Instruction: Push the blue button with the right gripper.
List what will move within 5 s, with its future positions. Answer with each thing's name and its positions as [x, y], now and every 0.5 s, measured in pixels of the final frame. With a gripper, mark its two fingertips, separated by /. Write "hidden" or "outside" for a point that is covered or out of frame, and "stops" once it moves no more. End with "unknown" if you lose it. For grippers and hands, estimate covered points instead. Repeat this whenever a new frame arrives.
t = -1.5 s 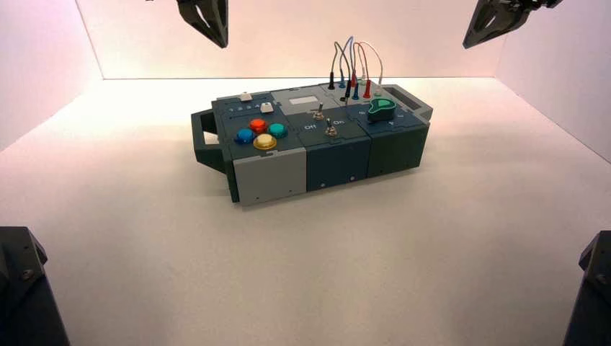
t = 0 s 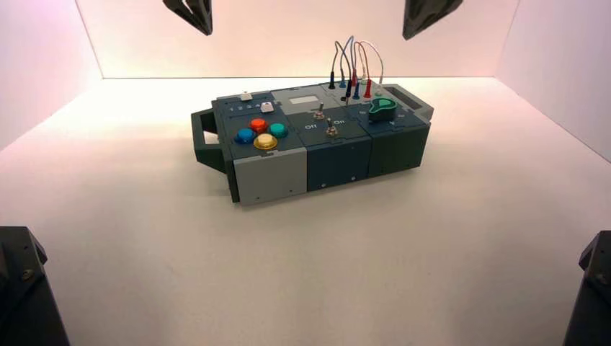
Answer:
robot's left gripper: [208, 26]/[208, 26] [211, 37]/[211, 37] [214, 16]/[214, 16] [202, 10]/[202, 10] [185, 5]/[185, 5] [175, 4]/[175, 4] stops
robot's right gripper: [411, 29]/[412, 29] [363, 11]/[363, 11] [323, 19]/[324, 19] [296, 40]/[296, 40] [267, 67]/[267, 67] [256, 98]/[256, 98] [253, 123]/[253, 123] [246, 120]/[247, 120] [247, 122]/[247, 122] [249, 125]/[249, 125] [255, 91]/[255, 91]

